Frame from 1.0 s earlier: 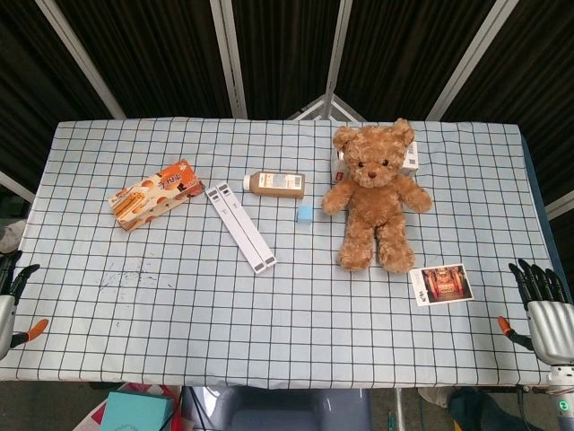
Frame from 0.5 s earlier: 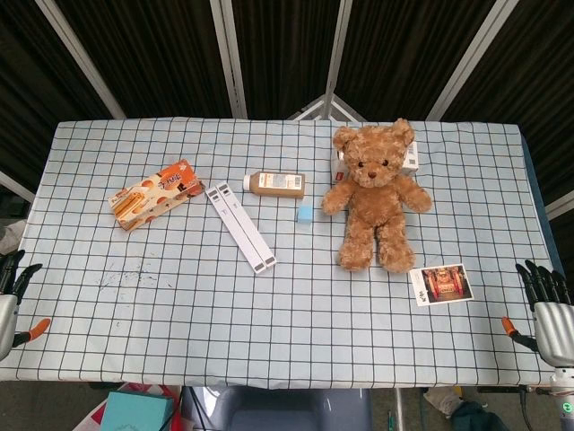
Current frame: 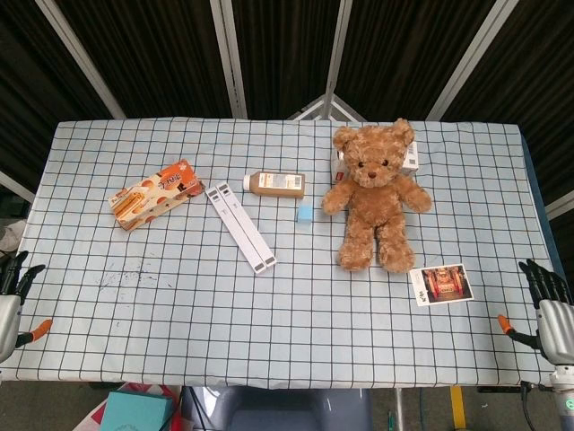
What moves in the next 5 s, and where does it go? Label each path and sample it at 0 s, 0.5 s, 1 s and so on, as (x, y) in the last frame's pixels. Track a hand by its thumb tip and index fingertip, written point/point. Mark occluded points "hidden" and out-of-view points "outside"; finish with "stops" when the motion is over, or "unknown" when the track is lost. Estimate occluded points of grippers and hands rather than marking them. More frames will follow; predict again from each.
left robot hand: (51, 321)/(44, 266) (47, 316)/(39, 261) (41, 312)/(30, 258) (38, 310)/(26, 257) (38, 310)/(27, 257) (42, 310)/(32, 257) (44, 311)/(35, 258) stops
right robot hand: (500, 315)/(519, 263) (463, 270)/(482, 222) (429, 228)/(447, 189) (409, 218)/(421, 182) (406, 212)/(415, 184) (409, 209)/(418, 188) (413, 209)/(421, 190) stops

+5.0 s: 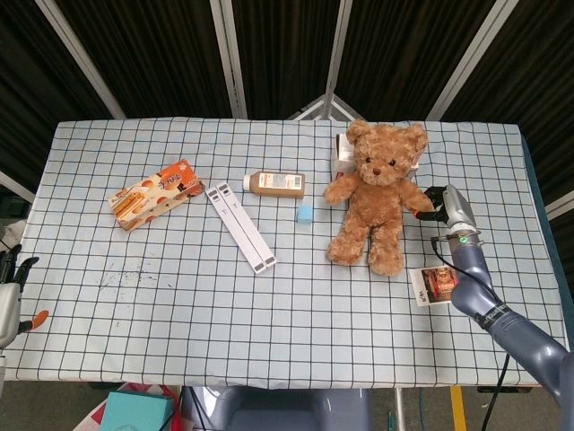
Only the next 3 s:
left robot hand: (48, 312)/(39, 259) (48, 312)/(39, 259) (48, 312)/(40, 259) (48, 312)/(40, 259) (51, 313)/(43, 259) (55, 317)/(50, 263) (53, 317)/(48, 264)
right robot hand: (415, 213)/(422, 193) (417, 215)/(425, 195) (418, 215)/(426, 196) (428, 221)/(435, 200) (463, 250)/(473, 224) (495, 299)/(511, 254) (490, 326)/(491, 274)

